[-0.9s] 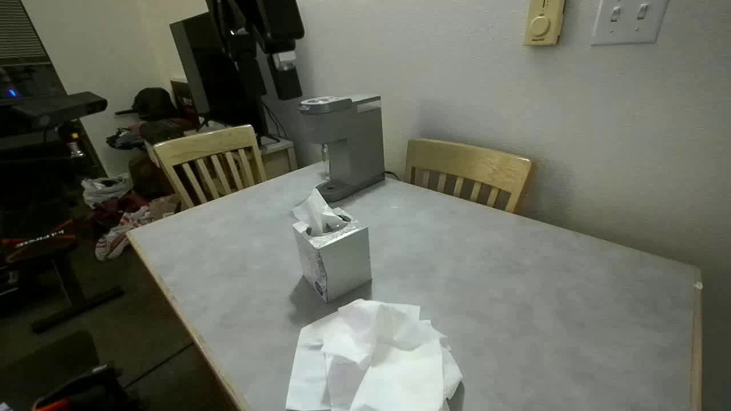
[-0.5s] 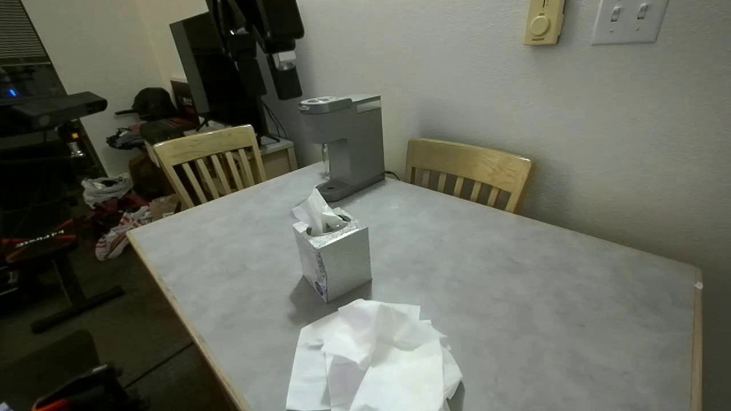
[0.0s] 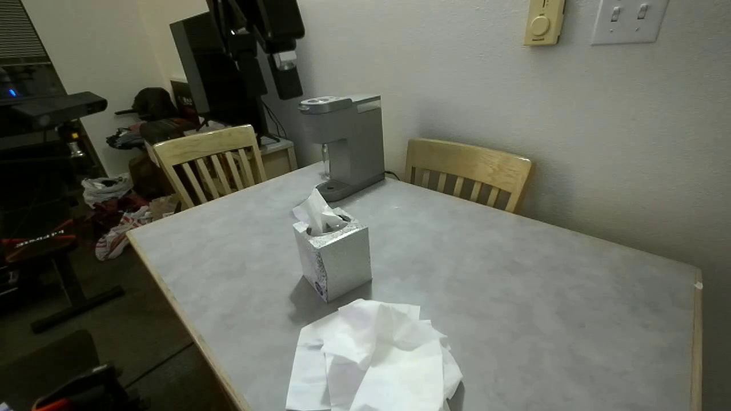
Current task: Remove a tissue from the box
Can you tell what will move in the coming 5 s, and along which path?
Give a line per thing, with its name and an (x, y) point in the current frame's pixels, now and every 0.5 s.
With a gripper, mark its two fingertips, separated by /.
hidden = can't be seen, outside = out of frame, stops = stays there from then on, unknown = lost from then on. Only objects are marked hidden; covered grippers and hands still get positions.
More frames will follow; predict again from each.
black robot gripper: (258, 95)/(290, 97) (273, 97)/(306, 103) (293, 120)/(326, 129) (304, 140)/(338, 150) (306, 154)/(340, 163) (305, 165)/(336, 173) (303, 176)/(332, 184) (301, 180)/(329, 189) (300, 184)/(325, 194) (299, 188)/(322, 199) (306, 193)/(324, 202)

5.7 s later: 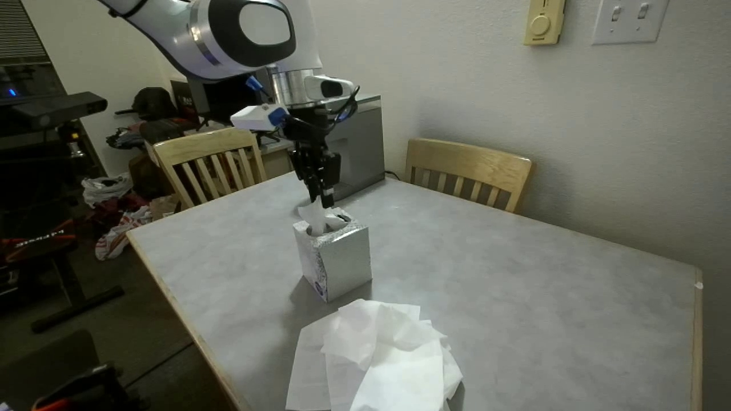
white tissue: (319, 216) (320, 213) (321, 210) (349, 185) (378, 164) (408, 171) (399, 239) (389, 306) (381, 342) (377, 368) (377, 378)
silver tissue box: (332, 255) (331, 255) (330, 255) (324, 259) (319, 264) stops
black robot gripper: (315, 201)/(327, 207) (310, 190)/(318, 194) (305, 179)/(310, 180) (332, 135)/(338, 136) (363, 94)/(369, 95) (408, 88)/(415, 89) (400, 166)/(407, 167) (392, 244)/(398, 245) (376, 311)/(381, 314) (361, 372)/(367, 376) (360, 391)/(378, 398)

